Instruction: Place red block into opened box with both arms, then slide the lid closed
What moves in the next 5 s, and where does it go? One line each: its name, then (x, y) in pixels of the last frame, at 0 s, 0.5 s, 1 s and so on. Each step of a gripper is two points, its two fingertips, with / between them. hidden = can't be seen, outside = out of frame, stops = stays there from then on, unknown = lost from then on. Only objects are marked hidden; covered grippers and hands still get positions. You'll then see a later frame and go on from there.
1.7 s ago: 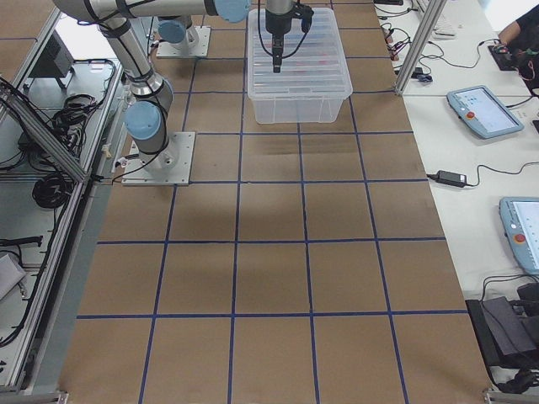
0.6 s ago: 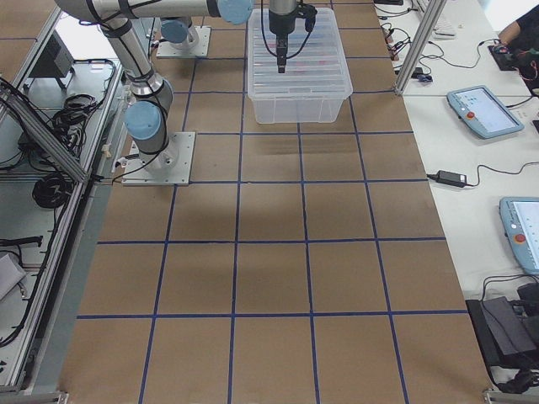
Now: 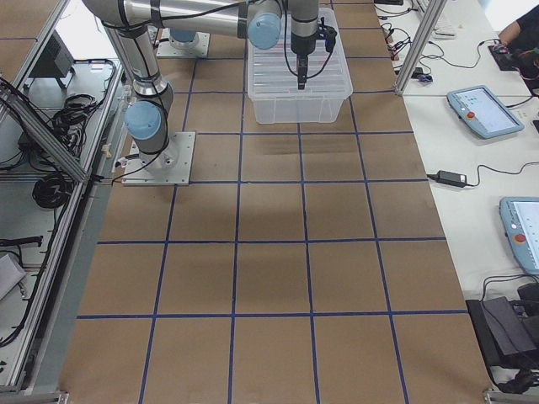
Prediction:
clear plastic lid: (297, 50) (297, 50) (297, 50) (297, 50) (297, 52) (298, 54) (299, 59) (300, 67) (301, 74) stops
robot's left gripper: outside outside (299, 2)/(296, 11) (296, 11)/(295, 20) (292, 18)/(292, 26) (293, 21)/(293, 24) (298, 12)/(299, 16) outside/(302, 1) outside/(308, 1) (303, 10)/(303, 14) (300, 21)/(300, 25)
robot's right gripper: (301, 72)/(301, 89) (308, 86)/(308, 103) (309, 91)/(309, 108) (307, 90)/(307, 108) (306, 93)/(306, 110) (308, 96)/(309, 113) (311, 106)/(312, 124) (312, 114)/(315, 132) (313, 121)/(317, 140) stops

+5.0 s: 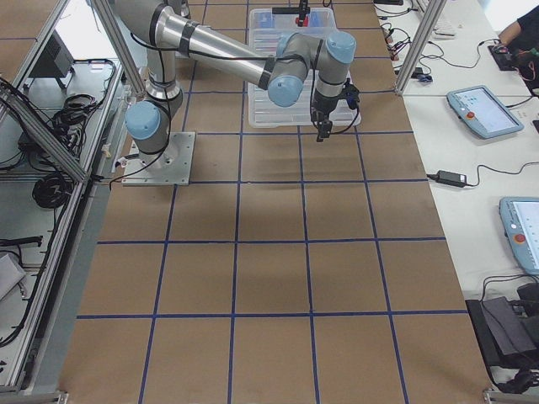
robot's left gripper: (300, 20)/(300, 24) (298, 27)/(299, 31) (298, 30)/(298, 34) (298, 32)/(298, 36) (298, 36)/(299, 40) (297, 43)/(298, 46) (298, 43)/(298, 49) (304, 26)/(305, 36) (303, 7)/(304, 17) outside outside
robot's right gripper: (314, 122)/(319, 141) (311, 121)/(316, 141) (312, 125)/(318, 145) (312, 131)/(319, 150) (313, 132)/(319, 151) (314, 121)/(319, 141) (311, 105)/(315, 124) (308, 102)/(312, 122) (305, 103)/(309, 122) (302, 111)/(306, 131) (301, 130)/(304, 149)

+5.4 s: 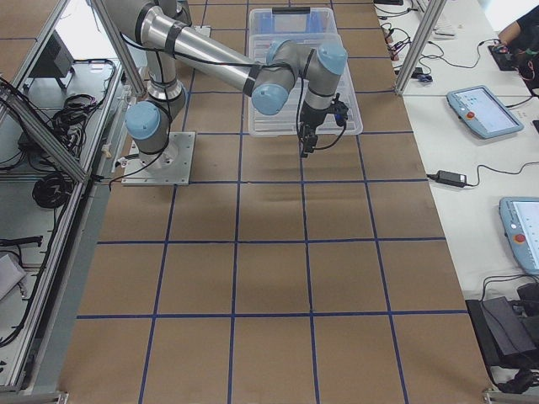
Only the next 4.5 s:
clear plastic lid: (302, 82) (302, 82) (301, 77) (301, 72) (300, 63) (298, 54) stops
robot's right gripper: (301, 138)/(304, 157) (300, 139)/(301, 157) (299, 135)/(299, 154) (300, 125)/(297, 143) (300, 110)/(296, 126) (299, 104)/(295, 119) (298, 101)/(295, 117) (304, 96)/(301, 112) (298, 72)/(295, 89) (287, 60)/(284, 77)

